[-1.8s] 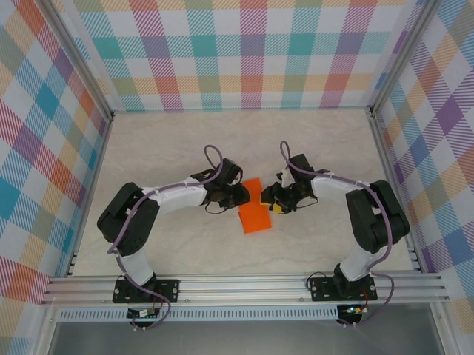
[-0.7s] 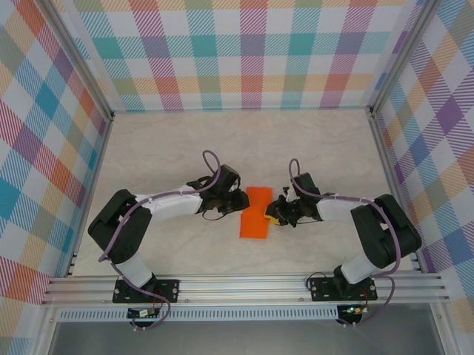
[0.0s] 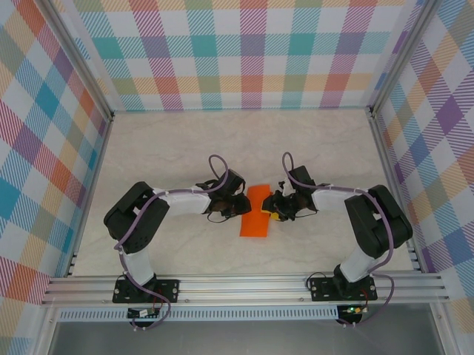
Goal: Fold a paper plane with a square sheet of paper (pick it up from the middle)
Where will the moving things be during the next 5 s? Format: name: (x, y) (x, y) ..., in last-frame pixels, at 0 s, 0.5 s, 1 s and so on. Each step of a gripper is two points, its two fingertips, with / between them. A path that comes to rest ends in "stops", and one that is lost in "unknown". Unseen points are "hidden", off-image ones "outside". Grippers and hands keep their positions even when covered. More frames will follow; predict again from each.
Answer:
robot's left gripper: (244, 211)/(249, 210) (242, 210)/(251, 208) (245, 215)/(260, 220) (254, 232)/(267, 247) (254, 230)/(261, 238) (258, 231)/(258, 231) (257, 230)/(257, 230) (257, 230)/(257, 230) (255, 227)/(255, 227) (250, 219)/(250, 219) (247, 220)/(248, 220)
robot's right gripper: (262, 210)/(267, 214) (264, 213)/(266, 215) (264, 214)/(266, 215) (264, 214)/(266, 216) (264, 215)/(266, 216) (265, 216)/(267, 218) (269, 205)/(275, 209) (263, 203)/(264, 204) (262, 208)/(263, 209) stops

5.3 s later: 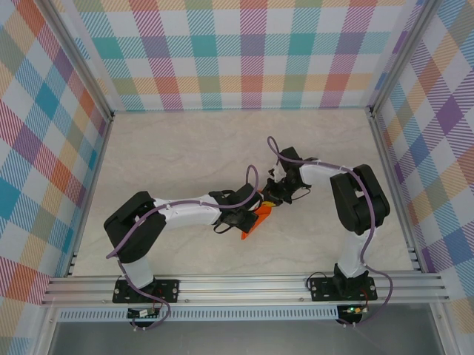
robot's right gripper: (261, 203)/(262, 204) (262, 203)/(263, 203) (262, 203)/(263, 203) (262, 202)/(264, 203) (264, 215)/(265, 215) (258, 215)/(258, 215) (258, 218)/(258, 218) (260, 206)/(260, 206) (260, 207)/(260, 207) (261, 201)/(262, 202) (262, 214)/(263, 214)

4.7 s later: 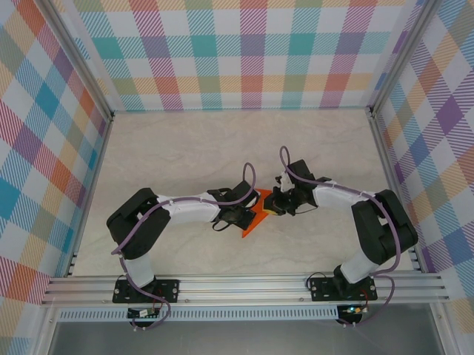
robot's right gripper: (262, 209)/(263, 209) (262, 214)/(262, 214) (260, 214)/(261, 215) (260, 218)/(261, 218) (264, 215)/(264, 215) (267, 212)/(267, 212) (268, 212)/(268, 213) (257, 217)/(257, 217) (257, 220)/(257, 220) (262, 217)/(262, 217) (260, 201)/(260, 201)

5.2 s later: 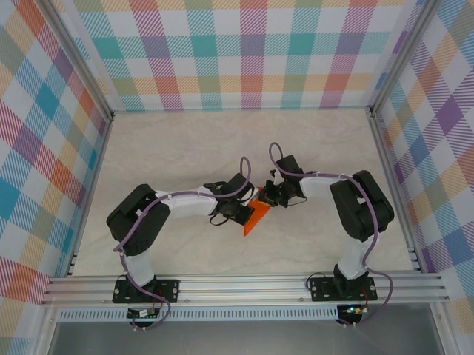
robot's right gripper: (259, 201)/(259, 201) (259, 201)/(259, 201) (262, 203)/(262, 203) (259, 223)/(259, 223) (252, 224)/(252, 224) (252, 222)/(252, 222) (247, 229)/(247, 229) (245, 230)/(245, 230) (244, 233)/(244, 233) (243, 233)/(243, 233) (263, 212)/(263, 212)

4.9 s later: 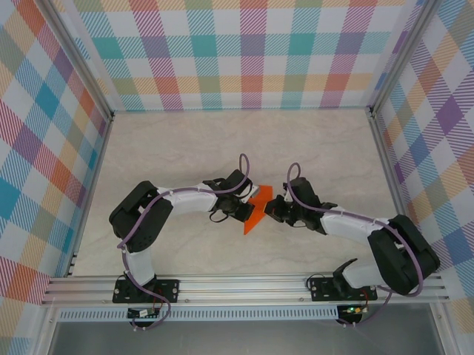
robot's left gripper: (248, 214)/(248, 214) (247, 214)/(248, 214) (235, 204)/(245, 207) (246, 215)/(248, 215) (245, 224)/(246, 224) stops
robot's right gripper: (264, 211)/(264, 211) (255, 208)/(255, 208) (255, 210)/(255, 210) (255, 210)/(255, 210) (255, 210)/(255, 210) (254, 212)/(254, 212) (254, 222)/(254, 222) (261, 214)/(261, 214) (266, 208)/(266, 208) (267, 203)/(267, 203) (257, 210)/(257, 210)

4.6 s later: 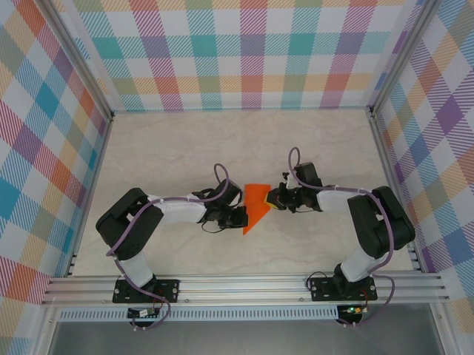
orange paper sheet: (256, 204) (256, 204) (255, 204) (255, 204) (255, 204) (254, 203) (253, 203) (253, 204) (250, 209) stops
robot's left gripper: (245, 224)/(246, 224) (244, 223)/(245, 223) (250, 222)/(252, 222) (250, 229)/(252, 228) (240, 235)/(242, 235) (249, 209)/(251, 208) (243, 213)/(245, 213) (239, 213)/(245, 213) (234, 221)/(245, 225) (233, 231)/(245, 236) (240, 226)/(251, 230)
robot's right gripper: (264, 202)/(264, 202) (257, 210)/(257, 210) (256, 210)/(256, 210) (257, 210)/(257, 210) (257, 211)/(257, 211) (265, 198)/(272, 203) (260, 204)/(267, 210) (255, 205)/(257, 206) (250, 212)/(250, 212) (249, 215)/(252, 216) (252, 212)/(254, 214)

